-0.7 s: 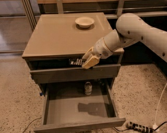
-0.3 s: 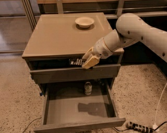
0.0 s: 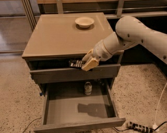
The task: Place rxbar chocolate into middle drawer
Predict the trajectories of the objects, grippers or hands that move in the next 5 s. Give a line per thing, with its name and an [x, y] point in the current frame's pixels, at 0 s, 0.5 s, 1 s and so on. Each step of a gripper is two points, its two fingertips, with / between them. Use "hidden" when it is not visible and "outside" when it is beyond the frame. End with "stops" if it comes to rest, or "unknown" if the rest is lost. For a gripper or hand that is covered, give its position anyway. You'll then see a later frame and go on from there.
black rxbar chocolate bar: [81, 65] [81, 70] [82, 77] [83, 83] [82, 86] [81, 90] [79, 95] [79, 99] [78, 101] [78, 102] [79, 104]
robot gripper with yellow fingers: [82, 68]/[82, 60] [82, 73]/[83, 65] [83, 81]/[84, 72] [84, 87]/[84, 78] [83, 90]/[84, 81] [82, 94]/[82, 85] [80, 99]/[81, 90] [79, 103]/[80, 94] [79, 105]/[80, 97] [79, 106]/[80, 98] [79, 108]/[80, 99]

